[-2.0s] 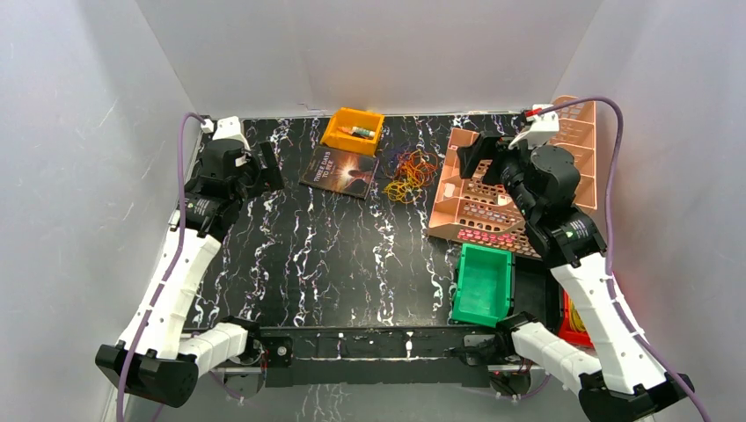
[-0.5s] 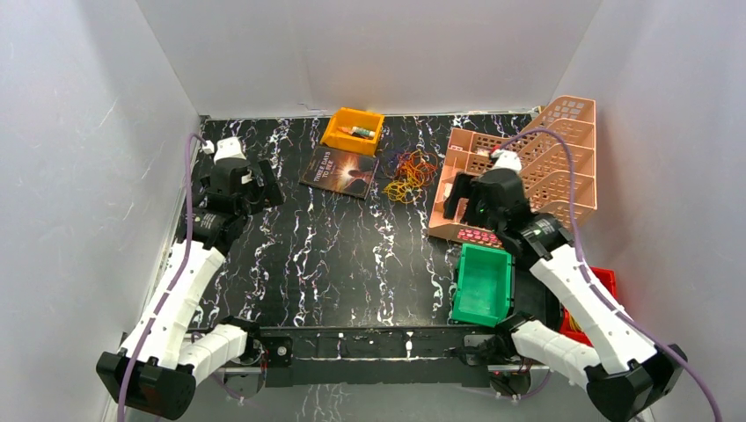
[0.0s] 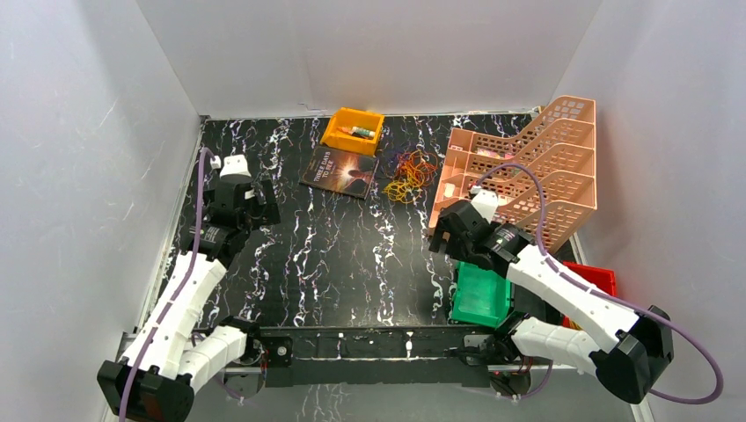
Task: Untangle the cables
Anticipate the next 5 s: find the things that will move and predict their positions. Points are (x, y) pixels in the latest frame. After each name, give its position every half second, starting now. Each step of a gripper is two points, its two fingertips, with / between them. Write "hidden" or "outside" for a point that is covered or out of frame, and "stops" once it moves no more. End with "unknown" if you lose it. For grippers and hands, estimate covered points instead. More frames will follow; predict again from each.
green bin: (483, 286) (481, 286) (470, 285) (435, 274) (400, 256) (356, 239) (330, 232) (310, 228) (301, 226) stops
black bin: (536, 295) (534, 295) (522, 293) (487, 284) (448, 267) (402, 253) (376, 243) (356, 233) (347, 228) stops
red bin: (587, 305) (585, 304) (573, 301) (538, 293) (496, 278) (448, 267) (421, 253) (403, 238) (394, 230) stops
coiled yellow cable: (585, 308) hidden (568, 301) (534, 293) (494, 277) (448, 265) (421, 252) (402, 237) (392, 230) stops
robot's left gripper: (233, 214)/(269, 208) (231, 222)/(267, 215) (229, 221)/(265, 214) (229, 219)/(265, 212) (228, 220)/(265, 213) (224, 219)/(261, 211) (214, 219)/(252, 208) (209, 220)/(246, 208) (206, 221)/(243, 208) (210, 221)/(247, 209) (230, 215)/(266, 206)
robot's right gripper: (437, 243)/(471, 253) (432, 260)/(464, 269) (415, 263)/(446, 270) (384, 252)/(414, 257) (353, 237)/(382, 242) (313, 227)/(341, 230) (272, 224)/(299, 224) (259, 235)/(285, 228) (275, 226)/(302, 213) (310, 216)/(339, 205) (393, 174)/(425, 170)

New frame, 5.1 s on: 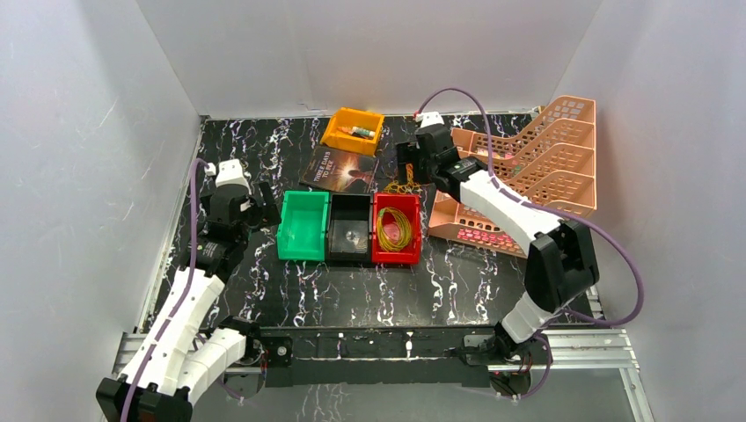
green bin: (303, 226) (303, 226) (302, 226) (291, 229) (276, 235) stops
black bin: (350, 228) (350, 228) (348, 228) (337, 228) (322, 227) stops
red bin: (396, 230) (396, 230) (395, 229) (384, 225) (367, 219) stops
coiled yellow cable: (394, 230) (394, 230) (393, 229) (381, 225) (365, 220) stops
robot's left gripper: (235, 212)/(271, 205) (258, 209)/(292, 206) (261, 208)/(294, 205) (260, 208)/(294, 205) (258, 208)/(292, 205) (249, 212)/(283, 206) (239, 218)/(273, 206) (268, 227)/(300, 217) (304, 246)/(339, 245) (311, 264)/(348, 268) (310, 252)/(349, 256)
robot's right gripper: (402, 173)/(434, 169) (401, 190)/(432, 190) (393, 205)/(421, 210) (379, 201)/(404, 210) (355, 197)/(379, 204) (375, 189)/(404, 190) (397, 177)/(428, 178) (411, 173)/(441, 176) (407, 177)/(437, 179) (406, 175)/(435, 177) (410, 171)/(439, 174)

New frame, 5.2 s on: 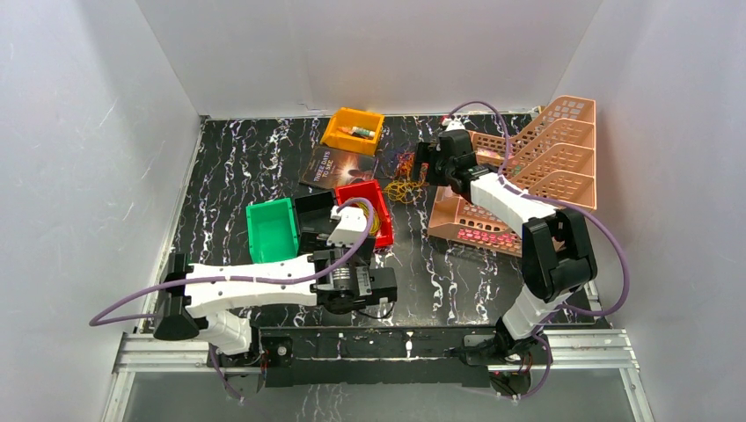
yellow and orange cable bundle: (410, 176) (410, 176) (410, 176) (410, 177) (409, 178) (409, 176) (408, 173) (408, 169) (408, 182) (410, 227) (419, 274)
thin purple cable: (401, 162) (401, 162) (401, 162) (401, 162) (401, 162) (401, 157) (402, 149) (403, 141) (401, 150) (399, 195) (402, 243)
robot's left gripper: (310, 248)/(348, 252) (317, 223)/(355, 229) (309, 210)/(347, 212) (311, 214)/(349, 216) (301, 219)/(339, 220) (295, 219)/(333, 219) (294, 214)/(331, 213) (292, 211)/(328, 212) (286, 211)/(322, 210) (289, 217)/(325, 215) (298, 216)/(333, 216)
robot's right gripper: (411, 173)/(441, 176) (412, 172)/(441, 176) (401, 164)/(429, 165) (391, 163)/(419, 161) (391, 169)/(417, 167) (398, 166)/(411, 166) (404, 168)/(405, 168) (409, 138)/(409, 138) (410, 153)/(411, 153) (404, 209)/(404, 209) (405, 244)/(411, 242)

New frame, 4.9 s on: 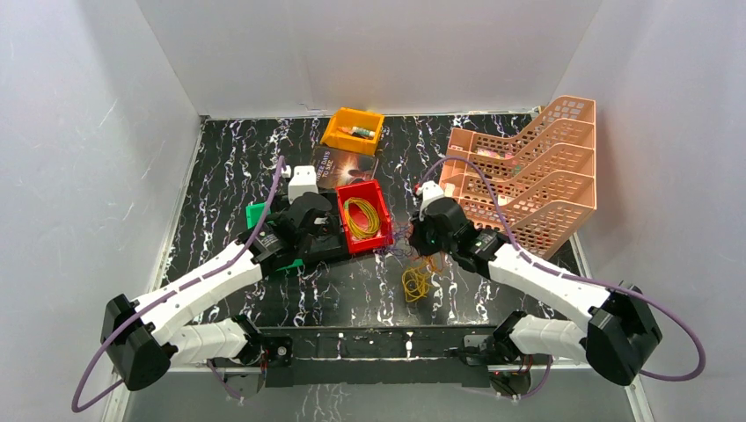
robot's left gripper: (295, 215)/(331, 214) (300, 220)/(334, 220) (313, 221)/(347, 221) (344, 229)/(376, 235) (384, 246)/(407, 255) (398, 243)/(408, 247) (400, 242)/(408, 246) (405, 241)/(405, 241) (407, 234)/(407, 234) (408, 227)/(408, 227) (408, 219)/(408, 219)
robot's right gripper: (412, 239)/(412, 239) (399, 237)/(415, 233) (409, 238)/(428, 234) (415, 240)/(428, 240) (420, 248)/(433, 250) (419, 247)/(432, 249) (419, 248)/(432, 250) (421, 247)/(436, 248) (426, 233)/(445, 230) (429, 225)/(453, 216) (419, 222)/(441, 209)

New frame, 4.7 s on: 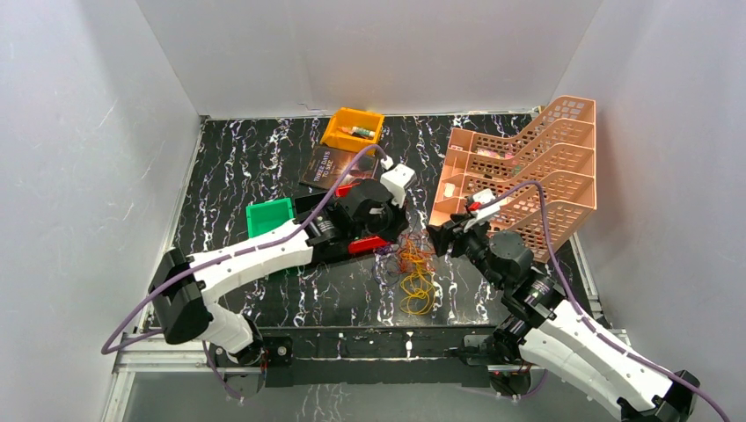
thin purple cable: (396, 247) (397, 240) (398, 230) (399, 219) (401, 191) (397, 145) (374, 110) (349, 91) (313, 77) (312, 140) (310, 184)
robot's left gripper: (409, 223)/(409, 223) (407, 218)/(407, 218) (408, 211)/(408, 211) (413, 192)/(413, 192) (416, 168)/(416, 168) (412, 145)/(412, 145) (401, 100)/(401, 100) (371, 61)/(371, 61) (335, 37)/(335, 37) (300, 31)/(300, 31) (307, 81)/(307, 81)
robot's right gripper: (428, 225)/(451, 215) (413, 221)/(434, 208) (393, 218)/(413, 209) (390, 226)/(410, 220) (391, 242)/(409, 237) (398, 258)/(416, 253) (398, 256)/(416, 252) (397, 256)/(415, 252) (396, 255)/(414, 251) (394, 254)/(412, 250) (395, 247)/(414, 241)

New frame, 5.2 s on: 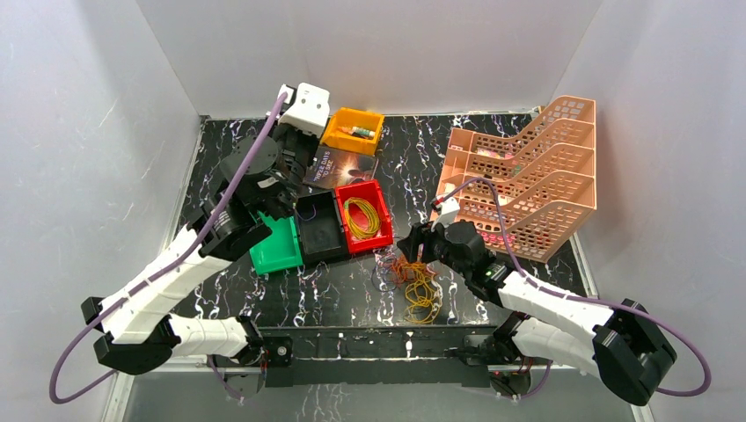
thin purple cable: (308, 196) (314, 192) (313, 196) (316, 201) (313, 209) (318, 211) (317, 215) (316, 219) (318, 226) stops
robot's left gripper: (301, 111)/(301, 111) (297, 125)/(297, 125) (307, 160)/(307, 160) (303, 158)/(303, 158) (298, 156)/(298, 156) (313, 165)/(313, 165) (300, 179)/(300, 179) (312, 199)/(312, 199) (316, 214)/(316, 214) (314, 214)/(317, 214) (304, 202)/(319, 201)

